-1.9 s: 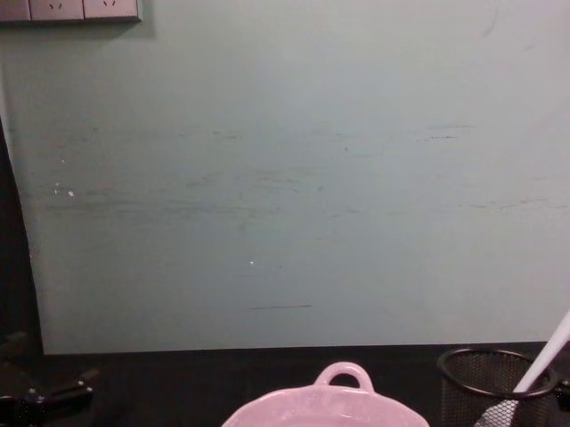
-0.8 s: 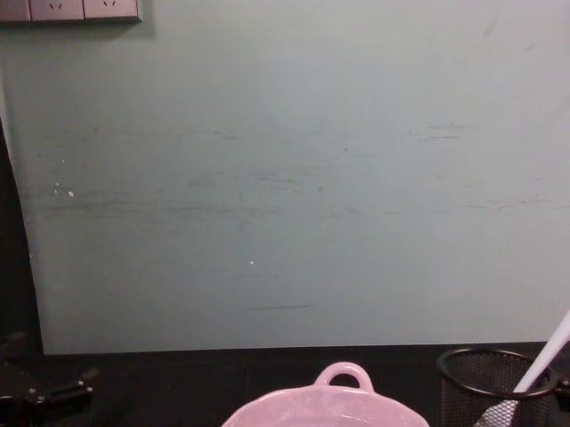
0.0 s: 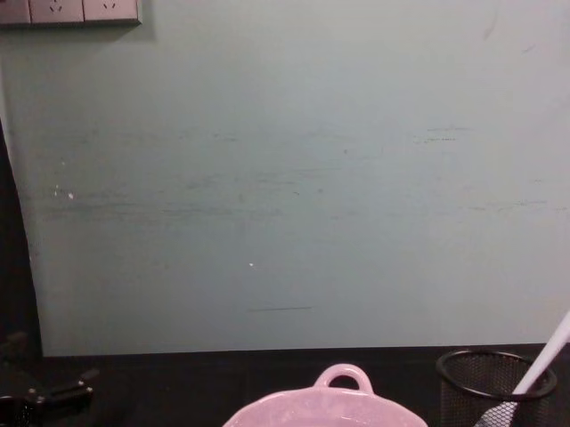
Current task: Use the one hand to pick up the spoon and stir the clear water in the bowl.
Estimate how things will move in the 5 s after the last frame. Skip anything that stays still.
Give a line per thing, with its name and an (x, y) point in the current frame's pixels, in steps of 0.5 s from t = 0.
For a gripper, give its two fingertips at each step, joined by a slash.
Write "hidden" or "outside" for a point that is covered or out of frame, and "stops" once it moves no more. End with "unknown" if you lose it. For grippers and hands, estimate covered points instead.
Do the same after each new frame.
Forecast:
white silicone spatula: (532, 368) (532, 368) (532, 368) (532, 368) (532, 368) (532, 368) (532, 368) (531, 360) (529, 339) (524, 300) (502, 237)
robot's right gripper: outside outside (553, 296)/outside (533, 301)/outside (535, 298)/outside (543, 299)/outside (550, 300)/outside (567, 305)/outside outside (562, 214)/(568, 213) (521, 138)/(528, 136)

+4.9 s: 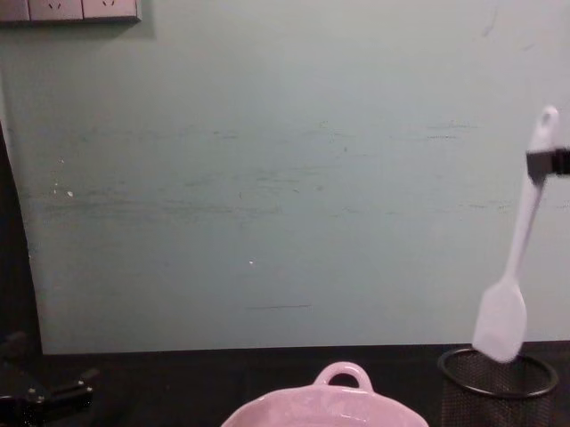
white silicone spatula: (517, 246) (445, 202) (373, 286) (330, 342) (289, 375) (286, 345) (328, 349) (312, 362) (283, 348) (319, 331) (338, 352)
robot's right gripper: (532, 159)/(538, 156) (449, 118)/(455, 116) (370, 202)/(376, 200) (356, 281)/(362, 276) (294, 306)/(301, 301) (279, 275)/(287, 270) (327, 267)/(334, 261) (318, 289)/(325, 283) (266, 279)/(274, 274) (312, 264)/(321, 260) (333, 279)/(341, 274)

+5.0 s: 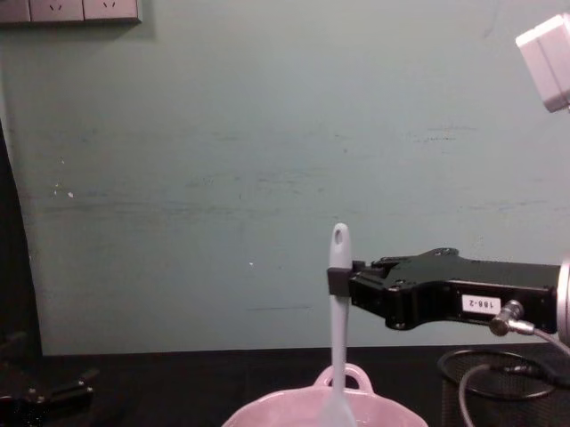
white silicone spatula: (338, 352) (277, 363) (319, 336) (316, 352) (303, 368) (305, 347) (352, 350) (303, 377) (290, 353) (311, 358) (327, 367)
robot's right gripper: (333, 279)/(341, 274) (274, 290)/(283, 285) (309, 263)/(318, 258) (344, 279)/(352, 274) (290, 302)/(299, 297) (297, 276)/(306, 271) (341, 284)/(350, 277) (294, 316)/(304, 310) (270, 282)/(280, 277) (327, 280)/(336, 274) (317, 304)/(326, 299)

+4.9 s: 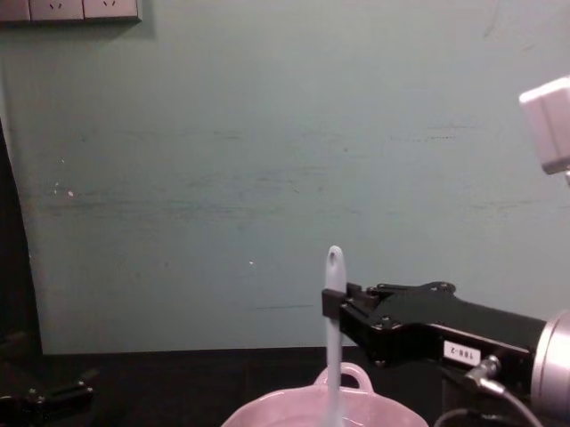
white silicone spatula: (333, 369) (304, 356) (281, 346) (279, 350) (277, 355) (277, 359) (286, 362) (296, 365) (304, 358) (313, 344) (299, 355)
robot's right gripper: (329, 300)/(338, 295) (271, 304)/(281, 299) (285, 270)/(295, 266) (336, 270)/(346, 265) (287, 300)/(297, 295) (275, 277)/(286, 274) (343, 261)/(353, 257) (328, 284)/(338, 280) (261, 283)/(271, 279) (298, 274)/(309, 269) (322, 291)/(332, 286)

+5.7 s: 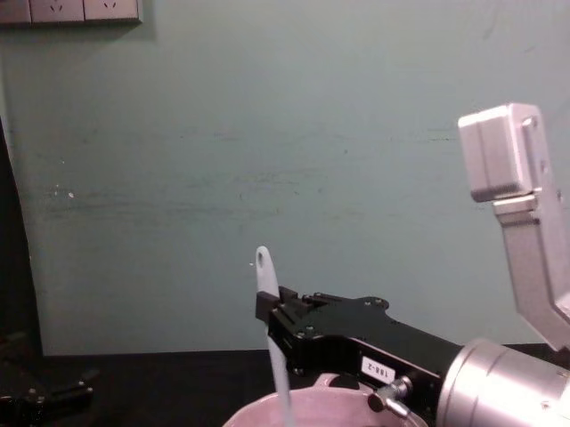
white silicone spatula: (280, 369) (315, 372) (350, 374) (386, 376) (421, 335) (462, 282) (506, 264) (521, 297) (523, 347) (516, 363) (502, 359)
robot's right gripper: (263, 302)/(274, 298) (322, 284)/(332, 280) (357, 281)/(367, 276) (386, 307)/(394, 300) (430, 264)/(438, 259) (488, 193)/(496, 193) (542, 167)/(548, 169) (549, 205)/(555, 207) (538, 266)/(543, 267) (529, 280)/(534, 281) (515, 275)/(519, 276)

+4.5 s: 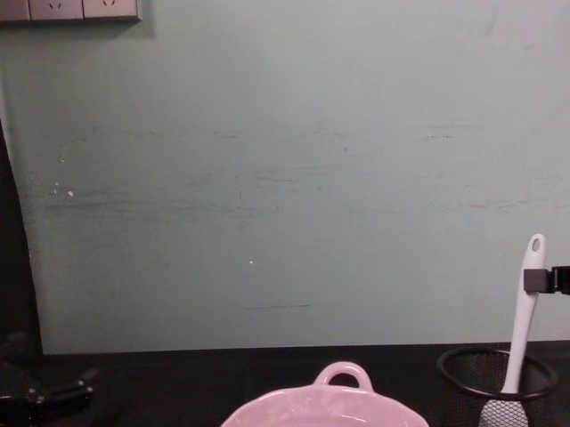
white silicone spatula: (516, 363) (502, 359) (502, 359) (500, 361) (500, 363) (502, 366) (504, 366) (513, 368) stops
robot's right gripper: (529, 280)/(534, 281) (515, 275)/(519, 276) (515, 276)/(519, 278) (513, 280)/(517, 282) (506, 277)/(517, 283) (499, 274)/(523, 286) (500, 276)/(530, 284) (531, 330)/(568, 304) (531, 342)/(568, 302) outside outside

